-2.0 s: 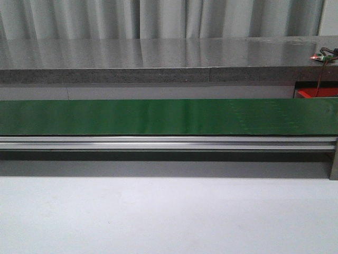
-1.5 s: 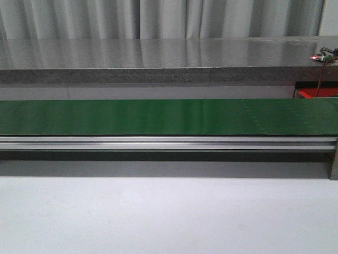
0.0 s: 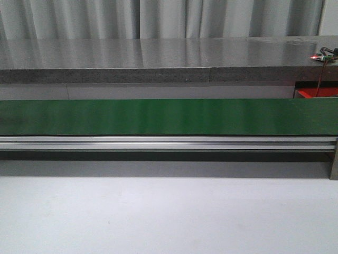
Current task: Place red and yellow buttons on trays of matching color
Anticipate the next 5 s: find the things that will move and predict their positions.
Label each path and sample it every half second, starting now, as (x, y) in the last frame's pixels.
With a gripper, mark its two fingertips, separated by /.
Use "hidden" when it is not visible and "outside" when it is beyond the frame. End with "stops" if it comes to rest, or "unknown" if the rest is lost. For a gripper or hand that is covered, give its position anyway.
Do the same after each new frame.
red push button: hidden hidden (1, 114) (5, 101) (16, 99) (34, 99) (54, 99) (73, 99) (90, 99) (108, 99) (125, 99)

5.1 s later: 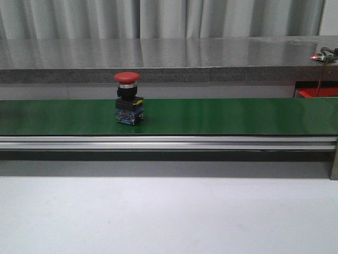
red push button: (129, 99) (146, 99) (165, 99) (182, 99) (199, 99) (217, 98) (236, 98) (254, 98) (274, 98) (292, 97) (302, 97)
yellow push button: hidden hidden (4, 95) (18, 95) (31, 94) (46, 94) (62, 94) (78, 94) (95, 93) (112, 93) (129, 93)
robot's right gripper: outside outside outside outside outside outside outside (320, 4)/outside (278, 53)/(321, 50) (280, 86)/(317, 83) (304, 83)/(327, 81)

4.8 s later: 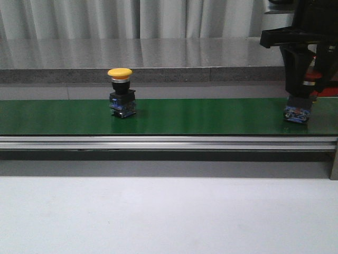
yellow push button: (122, 93) (139, 93) (156, 93) (172, 93) (189, 93) (207, 93) (224, 93) (242, 93) (261, 93) (281, 92) hidden
robot's right gripper: (295, 89)/(318, 87) outside outside outside outside outside outside (265, 12)/(300, 11) (273, 35)/(310, 36) (270, 63)/(307, 62) (286, 84)/(307, 82)

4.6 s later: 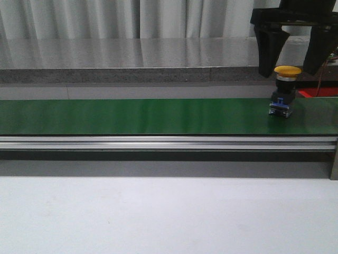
robot's right gripper: (270, 72)/(307, 70) (290, 84)/(311, 82) outside outside outside outside outside outside outside outside outside

